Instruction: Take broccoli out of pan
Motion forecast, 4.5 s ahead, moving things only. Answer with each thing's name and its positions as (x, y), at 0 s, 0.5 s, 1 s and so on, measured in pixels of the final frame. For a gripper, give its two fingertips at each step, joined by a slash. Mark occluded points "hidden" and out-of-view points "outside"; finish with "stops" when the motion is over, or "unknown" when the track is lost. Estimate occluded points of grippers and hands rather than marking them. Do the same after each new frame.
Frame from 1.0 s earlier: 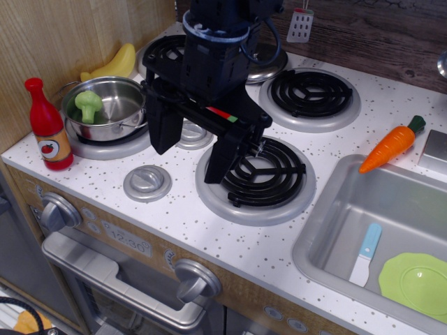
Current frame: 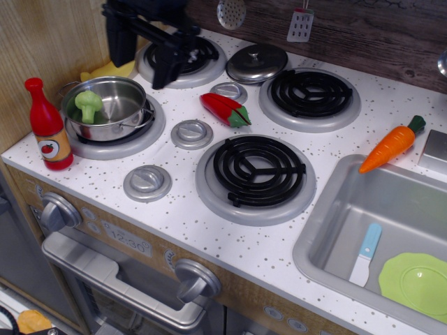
green toy broccoli: (88, 105) (88, 105) (88, 105) (88, 106) (88, 106) (95, 94) (103, 82) (145, 78) (176, 121) (173, 135)
black robot gripper: (121, 65)/(159, 87) (96, 74)/(133, 94) (80, 83)/(113, 101) (77, 95)/(108, 110) (73, 106)/(103, 119) (81, 95)/(109, 109) (89, 84)/(115, 99) (128, 79)/(157, 97) (158, 124)/(189, 140) (152, 128)/(189, 142)

